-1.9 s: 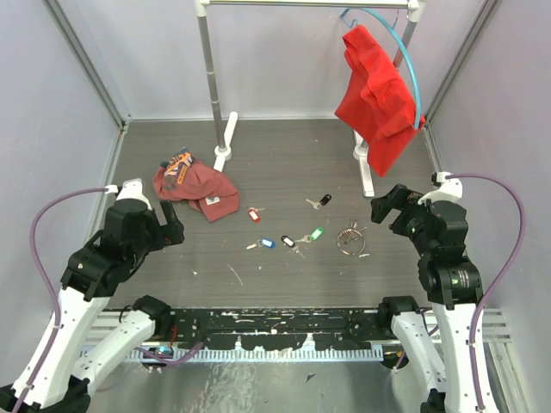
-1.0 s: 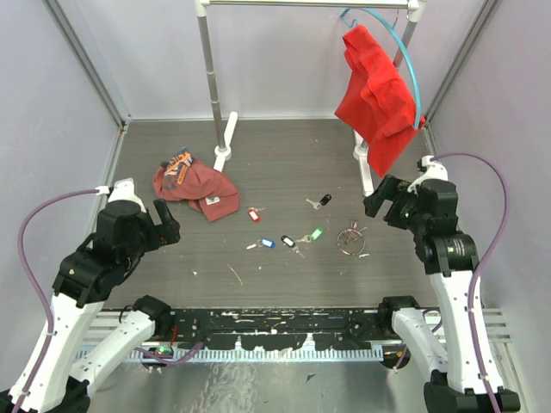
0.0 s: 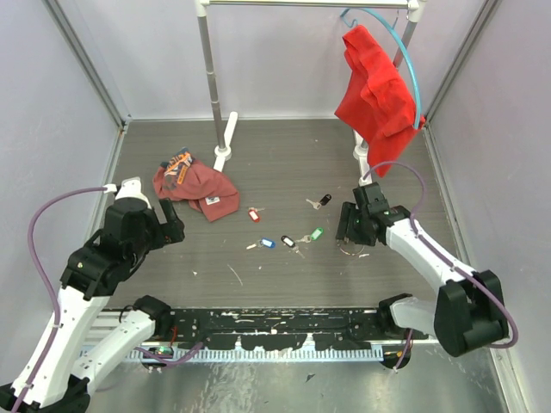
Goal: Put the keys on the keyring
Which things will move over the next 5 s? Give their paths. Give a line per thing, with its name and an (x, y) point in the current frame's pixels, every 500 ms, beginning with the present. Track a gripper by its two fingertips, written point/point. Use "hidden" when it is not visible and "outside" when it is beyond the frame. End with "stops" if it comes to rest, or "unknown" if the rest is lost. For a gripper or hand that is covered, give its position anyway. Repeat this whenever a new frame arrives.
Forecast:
large metal keyring: (350, 241) (350, 241) (348, 242) (336, 249) (331, 252) stops
robot's right gripper: (338, 238)/(356, 241) (332, 244)/(349, 248) (324, 246)/(341, 248) (313, 254)/(324, 253) (324, 237)/(336, 238) (326, 245)/(334, 245) (324, 249)/(330, 248) stops

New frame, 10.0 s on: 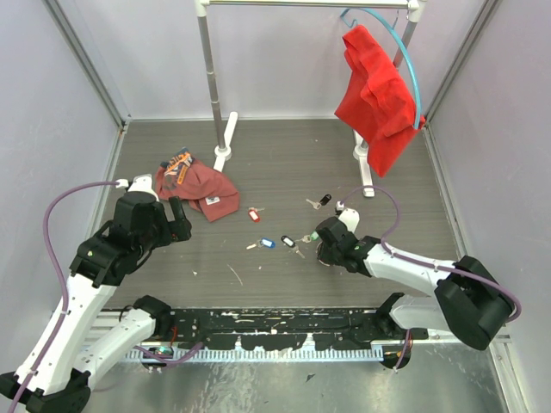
large metal keyring: (331, 252) (331, 252) (331, 252) (333, 252) (326, 241) (307, 238) (295, 248) (293, 257) stops
robot's left gripper: (157, 230)/(189, 224) (158, 230)/(189, 224) (158, 230)/(189, 224) (158, 230)/(189, 224) (169, 226)/(200, 223) (205, 213)/(232, 222) (255, 221)/(275, 250) (267, 219)/(283, 257) (278, 232)/(290, 269) (290, 240)/(298, 267) (297, 248)/(301, 268)
robot's right gripper: (322, 253)/(327, 254) (321, 250)/(327, 252) (324, 250)/(326, 251) (330, 251)/(330, 251) (326, 243)/(326, 243) (312, 240)/(312, 240) (305, 249)/(305, 249) (305, 254)/(305, 254) (304, 255)/(304, 255) stops

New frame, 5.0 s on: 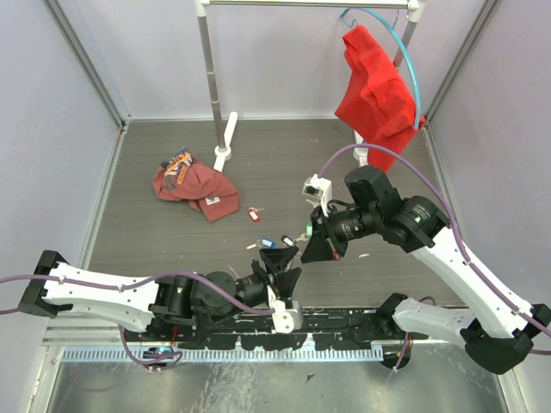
large metal keyring: (290, 260) (291, 260) (292, 261) (293, 263) (294, 266) hidden hidden hidden hidden hidden (235, 247)
robot's left gripper: (297, 248)/(302, 268) (295, 248)/(297, 260) (295, 253)/(297, 263) (296, 255)/(297, 266) (299, 256)/(300, 266) (299, 258)/(299, 266) (299, 261)/(299, 262) (297, 256)/(297, 256) (269, 240)/(269, 240) (238, 218)/(238, 218) (234, 226)/(234, 226)
robot's right gripper: (303, 259)/(303, 259) (303, 260)/(303, 260) (304, 264)/(304, 264) (304, 266)/(304, 266) (304, 270)/(304, 270) (304, 271)/(304, 270) (305, 271)/(305, 271) (316, 248)/(321, 240) (337, 224)/(349, 222) (310, 234)/(320, 234) (307, 224)/(317, 227)

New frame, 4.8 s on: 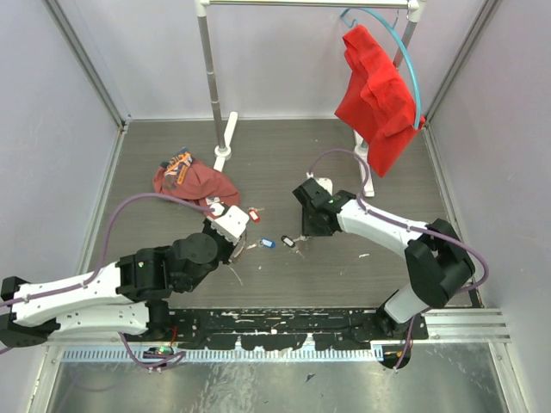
large metal keyring: (237, 246) (231, 250) (227, 252) (226, 251) (226, 251) (226, 251) (227, 250) (239, 243) (250, 235) (265, 218) (280, 206)
key with green tag: (307, 233) (307, 233) (307, 233) (307, 233) (307, 233) (307, 233) hidden (306, 212) (305, 214) (304, 209) (301, 197)
robot's left gripper: (238, 225)/(238, 225) (231, 226)/(231, 226) (229, 226)/(229, 226) (229, 227)/(229, 227) (228, 227)/(228, 227) (229, 227)/(229, 227) (229, 227)/(229, 227) (241, 219)/(241, 219) (256, 212)/(256, 212) (273, 188)/(273, 188) (285, 178)/(285, 178)
robot's right gripper: (309, 234)/(319, 234) (301, 224)/(309, 228) (308, 230)/(315, 234) (308, 233)/(315, 238) (304, 231)/(310, 236) (307, 235)/(310, 237) (312, 231)/(312, 231) (312, 210)/(312, 210) (306, 209)/(306, 209) (309, 204)/(309, 204) (302, 189)/(302, 189)

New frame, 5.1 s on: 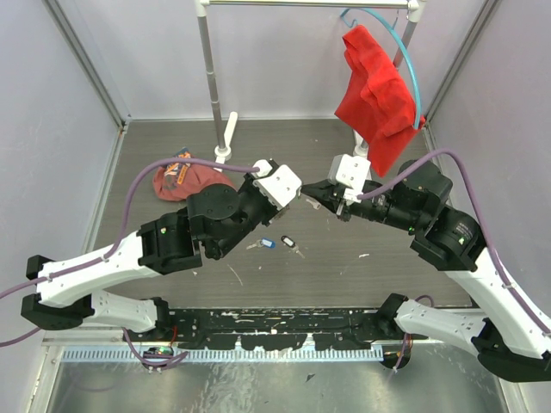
key with green tag: (300, 194) hidden hidden hidden hidden hidden hidden (303, 176) (304, 176) (304, 192) hidden
robot's left gripper: (286, 177)/(286, 177) (286, 178)/(286, 178) (286, 177)/(286, 177) (287, 177)/(287, 177) (287, 177)/(287, 177) (287, 177)/(287, 177) (289, 179)/(289, 179) (290, 179)/(290, 179) (293, 181)/(293, 181) (295, 188)/(295, 188) (297, 192)/(297, 192)
robot's right gripper: (302, 187)/(302, 187) (298, 183)/(298, 183) (295, 180)/(295, 180) (295, 178)/(295, 178) (298, 176)/(298, 176) (299, 174)/(299, 174) (302, 174)/(302, 174) (306, 171)/(306, 171) (308, 169)/(308, 169) (309, 172)/(310, 169) (308, 170)/(311, 165)

